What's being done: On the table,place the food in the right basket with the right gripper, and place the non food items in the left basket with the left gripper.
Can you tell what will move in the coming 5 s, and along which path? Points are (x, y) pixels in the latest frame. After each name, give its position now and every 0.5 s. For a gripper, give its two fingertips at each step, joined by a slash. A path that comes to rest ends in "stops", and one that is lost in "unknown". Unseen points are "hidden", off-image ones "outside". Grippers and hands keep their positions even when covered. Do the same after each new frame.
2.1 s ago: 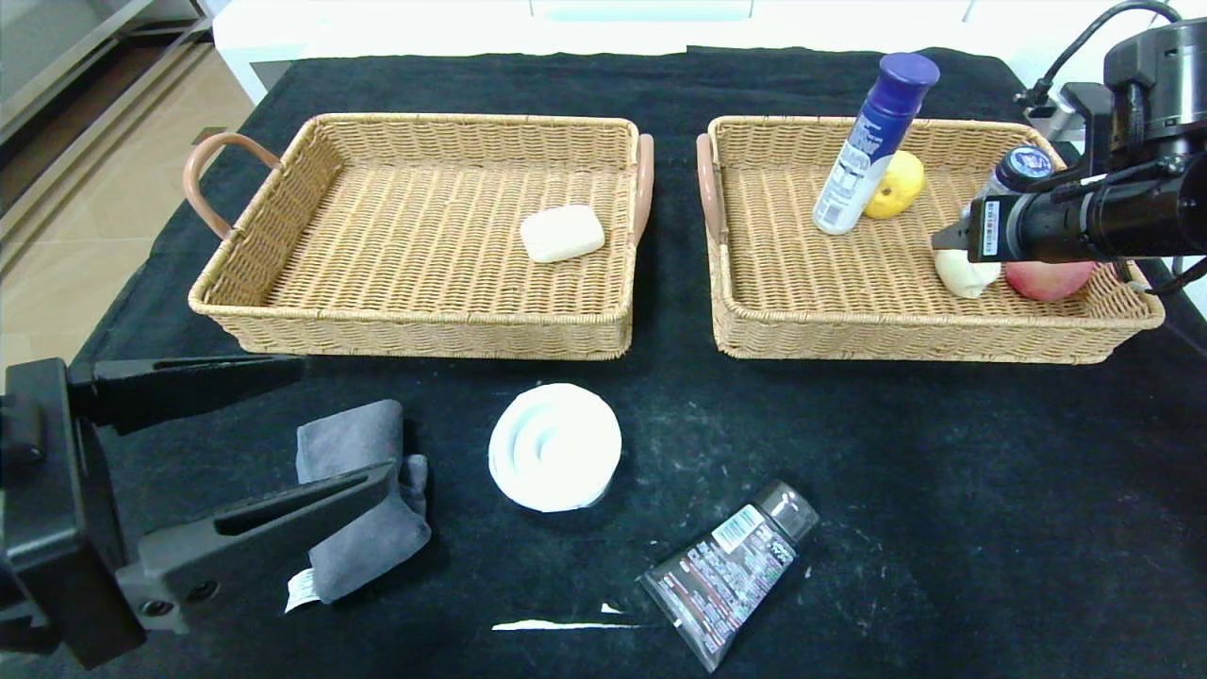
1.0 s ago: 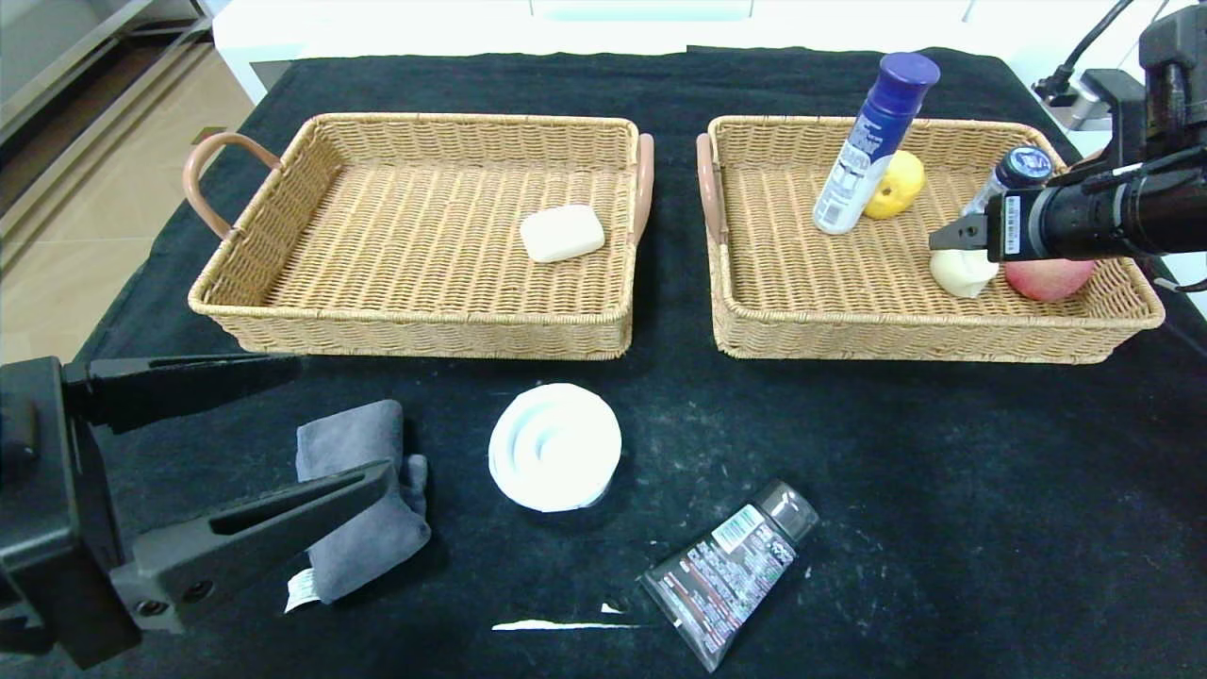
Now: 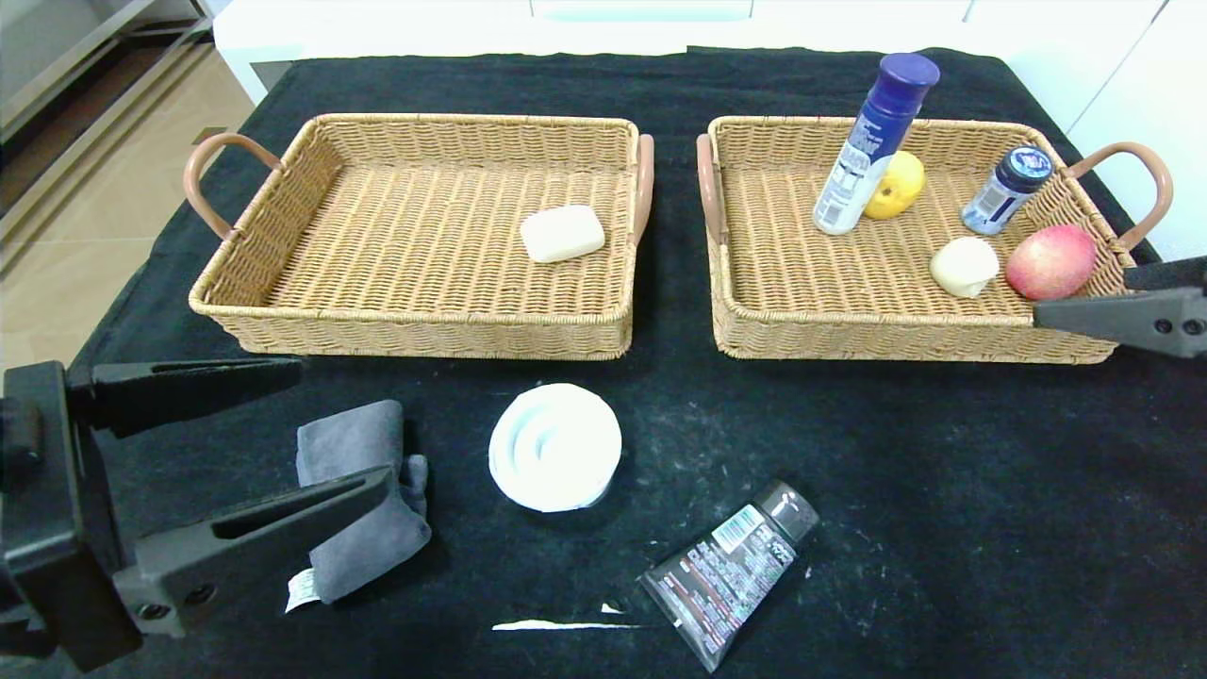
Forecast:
left gripper: (304, 366)/(394, 471) (305, 364)/(396, 469) (305, 373)/(389, 473) (303, 387)/(378, 481) (302, 400)/(367, 488) (323, 401)/(383, 481) (351, 397)/(408, 469) (367, 406)/(420, 472) (347, 436)/(424, 475) (333, 460)/(419, 486) (342, 465)/(411, 486)
right gripper: (1033, 313)/(1124, 275) (1060, 380)/(1142, 332) (1065, 414)/(1143, 360) (1059, 433)/(1135, 374) (1052, 451)/(1126, 389) (1052, 456)/(1125, 392) (1055, 456)/(1127, 392) (1058, 460)/(1129, 394) (1058, 468)/(1128, 400) stops

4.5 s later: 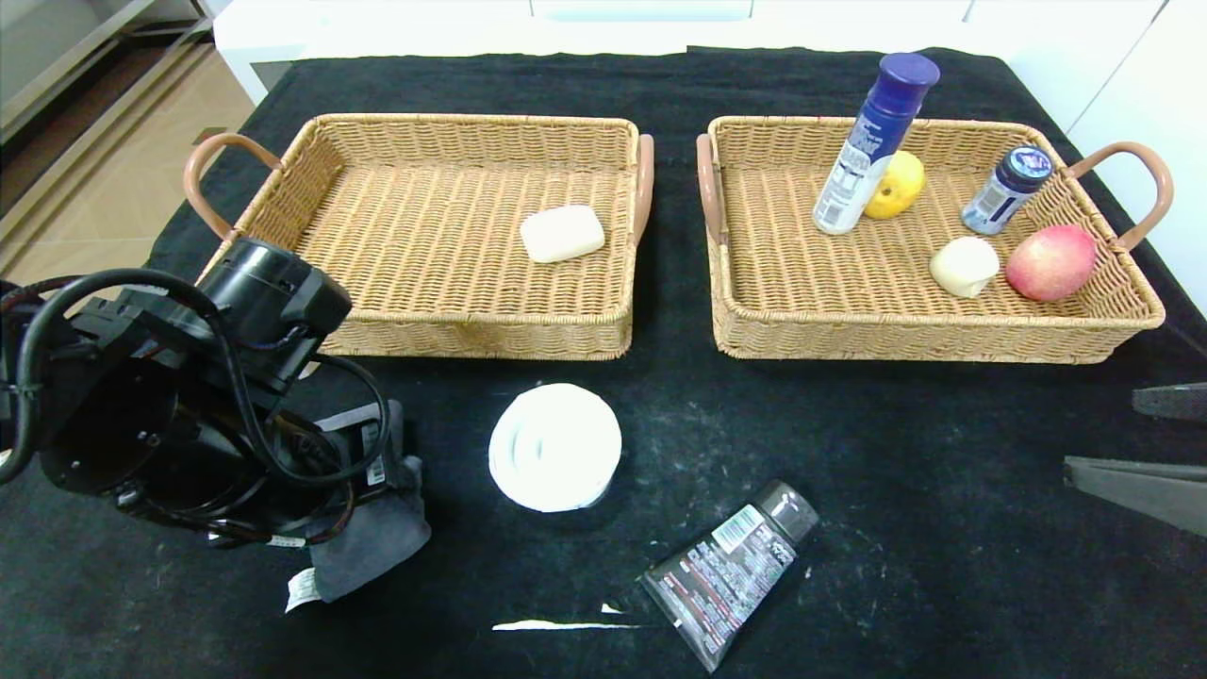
gray cloth: (362, 500) (360, 500) (358, 500) (355, 497) (337, 456) (318, 414) (323, 294) (349, 219) (374, 194) (393, 197) (416, 234)
left gripper: (332, 462)/(419, 487) (342, 465)/(411, 486) (352, 469)/(403, 485) (361, 469)/(395, 482) (345, 429)/(379, 441) (329, 389)/(363, 401) (343, 283)/(370, 297) (371, 213)/(393, 229) (394, 189)/(413, 202) (414, 190)/(434, 203) (426, 187)/(441, 212)

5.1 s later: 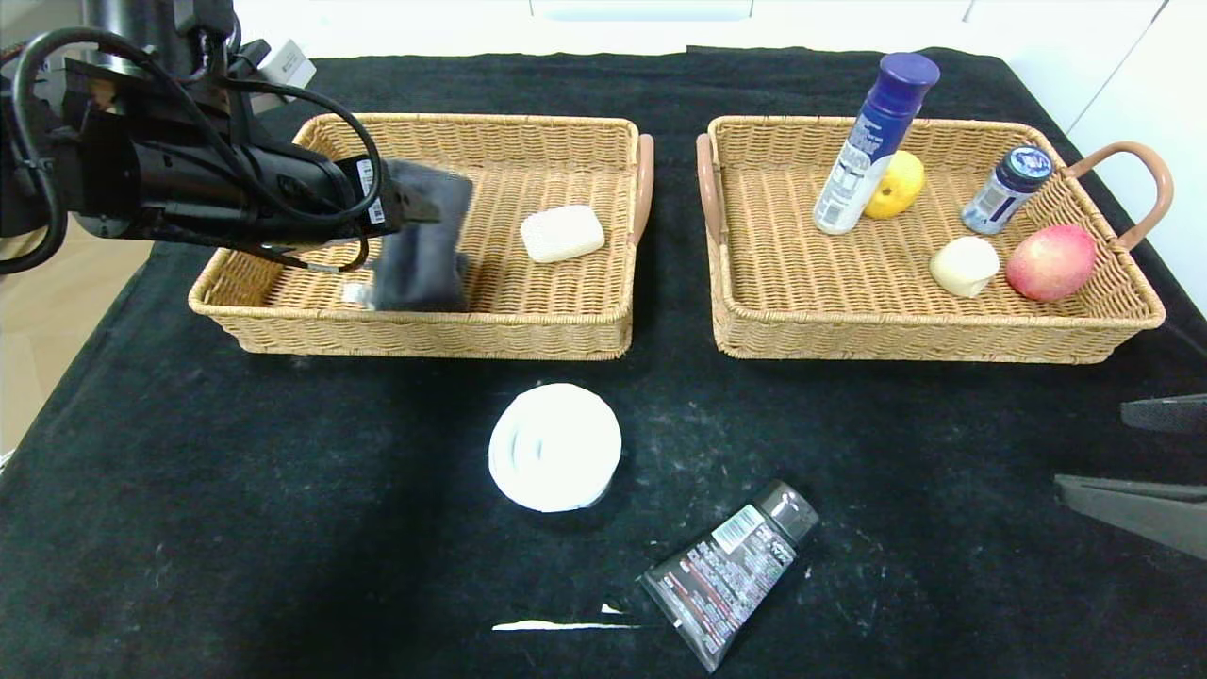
gray cloth: (419, 240) (436, 263) (438, 264) (438, 264) (438, 264) (438, 264) (438, 264) (438, 264) (438, 264) hidden hidden
left gripper: (428, 187)/(441, 213) (430, 183)/(445, 206) (432, 181)/(447, 204) (428, 185)/(444, 207) (432, 230)/(452, 258) (442, 306)/(469, 344) (458, 368)/(494, 412) (493, 397)/(533, 442) (509, 411)/(558, 447) (511, 420)/(569, 450) (505, 428)/(565, 450)

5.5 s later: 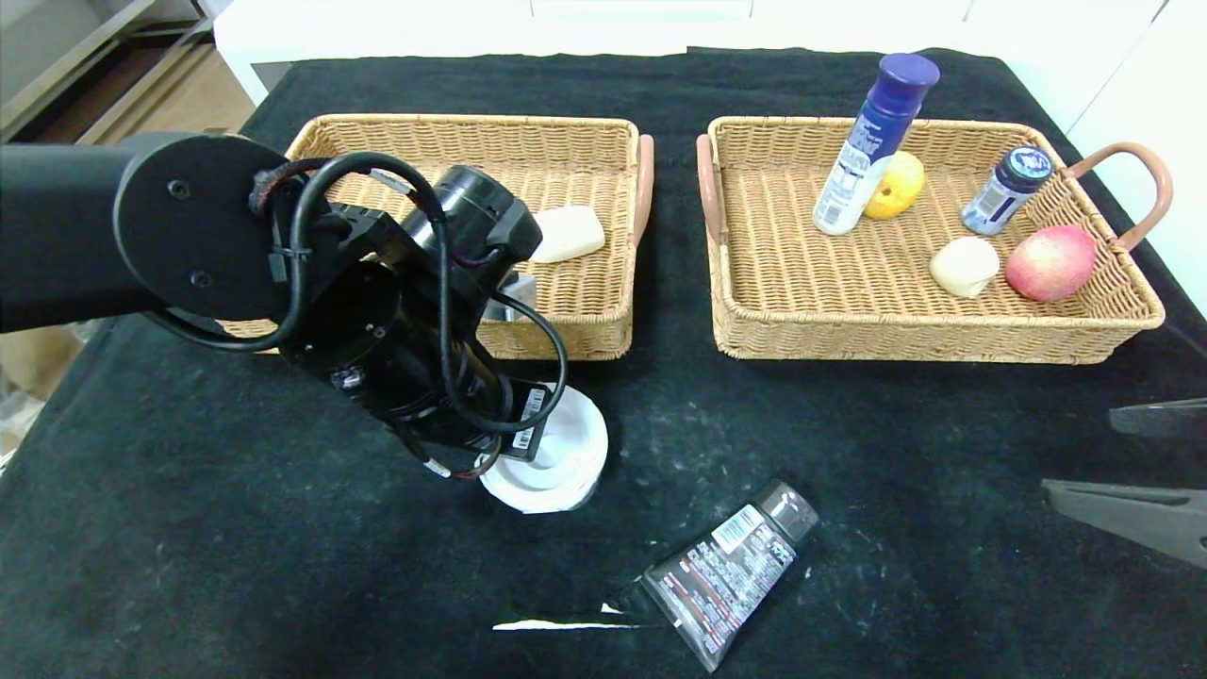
white bowl: (543, 449) (541, 449) (545, 447) (549, 411) (553, 376) (542, 328) (464, 241) (407, 182) (384, 168) (390, 190) (419, 226)
left gripper: (505, 434)/(537, 449) (509, 436)/(532, 449) (513, 434)/(536, 447) (519, 399)/(540, 411) (525, 364)/(544, 376) (516, 317)/(532, 328) (442, 236)/(454, 247) (389, 182)/(398, 191) (369, 170)/(378, 179) (368, 173)/(377, 185) (383, 167)/(393, 186)

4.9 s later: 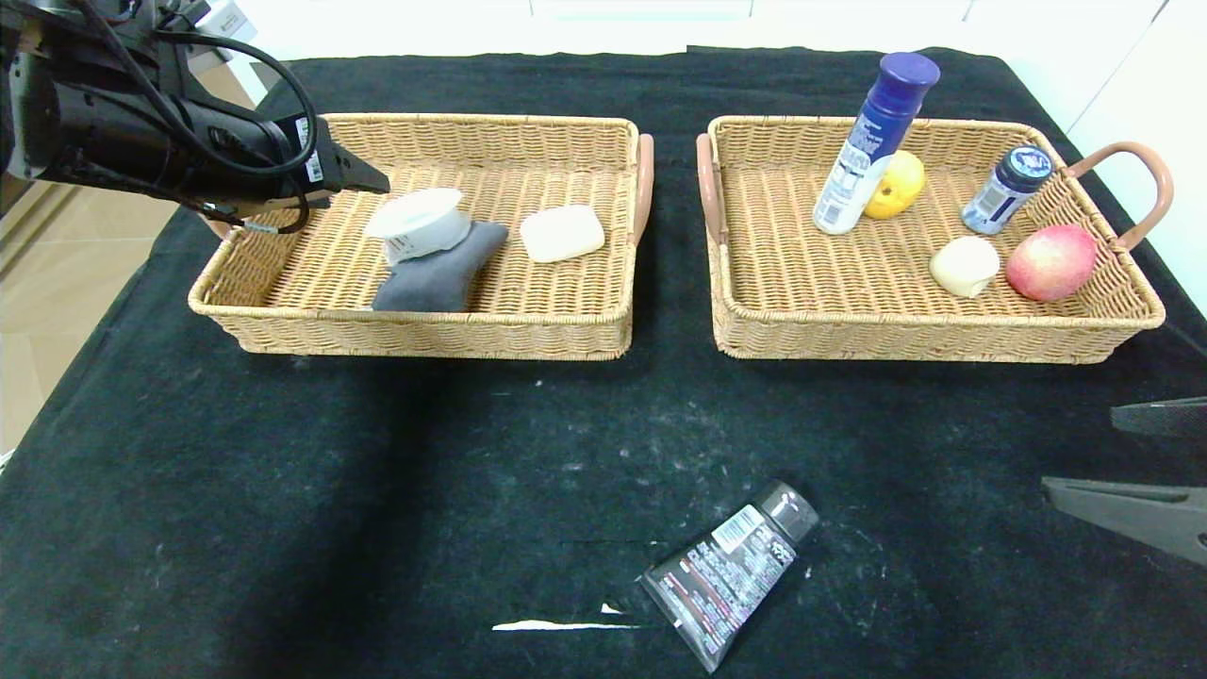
left gripper: (381, 168)/(390, 187) (388, 166)/(399, 184) (405, 160)/(417, 179) (469, 174)/(489, 198) (541, 222)/(608, 270) (584, 346)/(696, 410) (634, 438)/(747, 502) (670, 496)/(784, 561) (691, 515)/(802, 582) (712, 534)/(820, 603) (712, 543)/(818, 613)

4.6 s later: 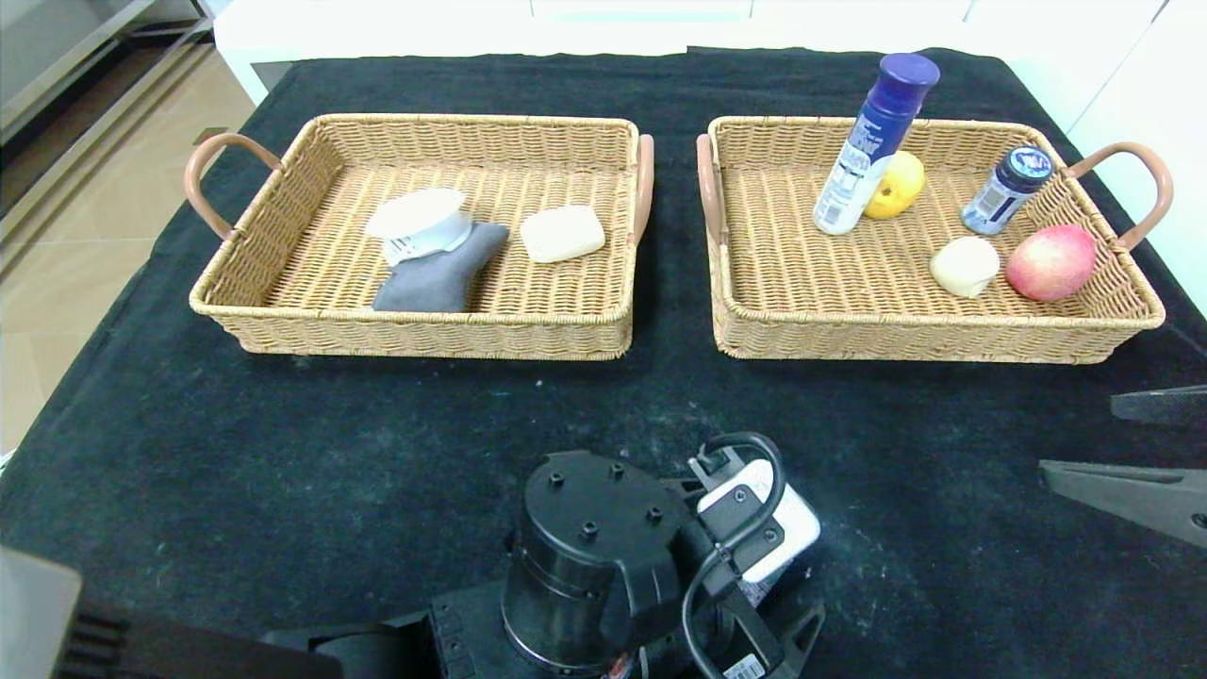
black tube: (730, 572) (730, 572) (730, 572) (733, 572) (737, 572) (736, 569) (727, 550) (697, 494) (615, 377) (517, 268) (453, 221)
left gripper: (717, 538)/(824, 607) (711, 545)/(816, 614) (707, 549)/(811, 617) (725, 561)/(789, 603) (729, 563)/(774, 598) (728, 559)/(772, 595) (717, 541)/(762, 578) (689, 486)/(732, 524) (621, 364)/(662, 390) (527, 261)/(563, 284) (463, 217)/(497, 238)

